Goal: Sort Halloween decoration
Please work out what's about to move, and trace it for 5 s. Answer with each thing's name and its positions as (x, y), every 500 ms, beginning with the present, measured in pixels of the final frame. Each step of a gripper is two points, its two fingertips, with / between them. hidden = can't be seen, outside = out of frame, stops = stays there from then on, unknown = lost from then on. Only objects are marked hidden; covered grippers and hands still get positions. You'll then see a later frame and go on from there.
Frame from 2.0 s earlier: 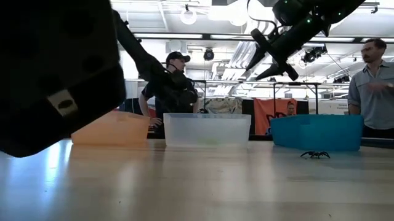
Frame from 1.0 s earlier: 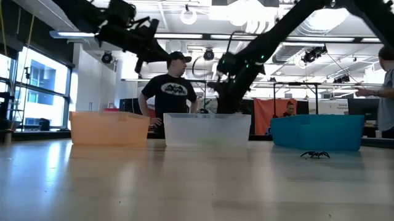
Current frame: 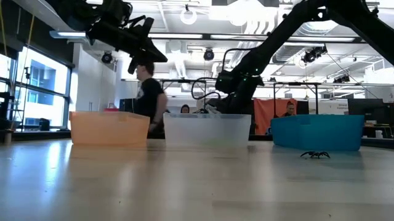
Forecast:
robot's left gripper: (167, 61)/(167, 61) (166, 64)/(166, 64) (166, 64)/(166, 64) (166, 64)/(166, 64) (166, 64)/(166, 64) (166, 64)/(166, 64) (166, 64)/(166, 64) (166, 63)/(166, 63) (171, 41)/(171, 41) (170, 48)/(170, 48) (170, 48)/(170, 48)
robot's right gripper: (225, 141)/(225, 141) (261, 137)/(261, 137) (250, 120)/(250, 120) (244, 127)/(251, 130) (242, 135)/(250, 136) (249, 144)/(253, 143) (249, 127)/(249, 127) (244, 88)/(244, 88) (262, 54)/(262, 54) (298, 104)/(298, 104) (306, 136)/(306, 136)

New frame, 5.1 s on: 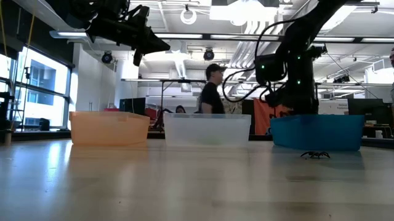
robot's left gripper: (170, 48)/(170, 48) (170, 48)/(170, 48) (170, 48)/(170, 48) (171, 44)/(171, 44) (170, 48)/(170, 48) (161, 59)/(161, 59) (160, 58)/(160, 58) (160, 58)/(160, 58) (159, 58)/(159, 58) (159, 58)/(159, 58) (170, 39)/(170, 39)
robot's right gripper: (305, 139)/(305, 139) (305, 142)/(305, 142) (296, 125)/(300, 125) (258, 54)/(263, 61) (247, 65)/(252, 71) (216, 105)/(216, 105) (202, 131)/(210, 134) (201, 138)/(210, 142) (205, 135)/(205, 135) (209, 93)/(209, 93) (231, 62)/(231, 62)

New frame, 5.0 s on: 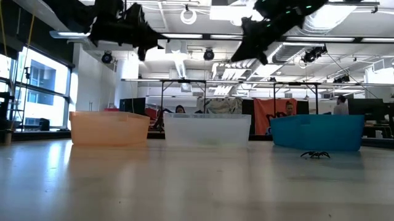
robot's left gripper: (170, 39)/(170, 39) (185, 10)/(185, 10) (182, 11)/(182, 11) (180, 15)/(180, 15) (178, 19)/(178, 19) (178, 19)/(178, 19) (178, 19)/(178, 19) (176, 16)/(176, 16) (175, 13)/(175, 13) (172, 22)/(172, 22) (164, 31)/(164, 31)
robot's right gripper: (231, 62)/(231, 62) (259, 28)/(259, 28) (263, 30)/(263, 30) (325, 83)/(325, 83) (308, 126)/(308, 126) (301, 139)/(301, 139) (305, 138)/(309, 138) (282, 98)/(291, 105) (252, 42)/(254, 53) (231, 90)/(232, 91) (210, 117)/(210, 117)

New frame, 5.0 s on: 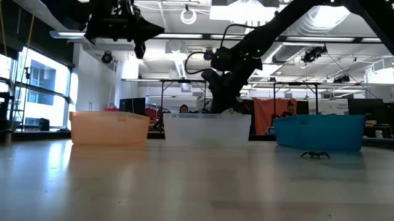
robot's left gripper: (164, 31)/(164, 31) (158, 52)/(158, 52) (159, 53)/(159, 53) (158, 55)/(158, 55) (157, 56)/(157, 56) (157, 56)/(157, 56) (156, 54)/(156, 54) (160, 42)/(160, 42) (167, 25)/(167, 25) stops
robot's right gripper: (210, 117)/(210, 117) (209, 119)/(209, 119) (207, 119)/(207, 119) (206, 111)/(207, 112) (208, 134)/(218, 137) (211, 141)/(220, 143) (217, 121)/(217, 121) (231, 64)/(231, 64) (253, 52)/(253, 52) (307, 98)/(307, 98) (307, 137)/(307, 137)

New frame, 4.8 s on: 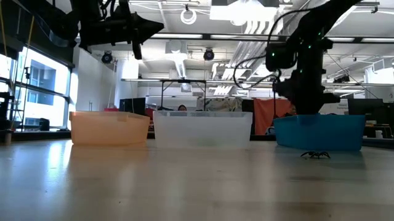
robot's left gripper: (164, 26)/(164, 26) (165, 27)/(165, 27) (163, 29)/(163, 29) (170, 34)/(170, 34) (175, 50)/(175, 50) (178, 37)/(178, 37) (176, 42)/(176, 42) (175, 43)/(175, 43) (175, 44)/(175, 44) (169, 47)/(169, 47) (169, 41)/(169, 41)
robot's right gripper: (305, 127)/(305, 127) (303, 139)/(305, 139) (299, 122)/(307, 124) (244, 36)/(247, 45) (234, 37)/(238, 46) (217, 97)/(223, 102) (208, 136)/(216, 139) (210, 139)/(218, 142) (214, 141)/(214, 141) (212, 103)/(212, 103) (246, 54)/(246, 54)

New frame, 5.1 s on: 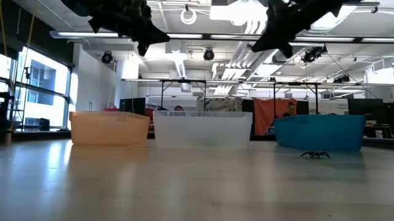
robot's left gripper: (169, 39)/(169, 39) (171, 35)/(171, 35) (171, 35)/(171, 35) (171, 35)/(171, 35) (171, 35)/(171, 35) (171, 35)/(171, 35) (171, 35)/(171, 35) (165, 37)/(165, 37) (160, 44)/(160, 44) stops
robot's right gripper: (252, 51)/(252, 51) (322, 85)/(322, 85) (325, 133)/(325, 133) (317, 141)/(317, 141) (317, 129)/(322, 133) (250, 57)/(254, 66) (222, 35)/(224, 46) (216, 84)/(217, 85) (197, 130)/(206, 135) (192, 142)/(201, 142) (200, 140)/(200, 140)

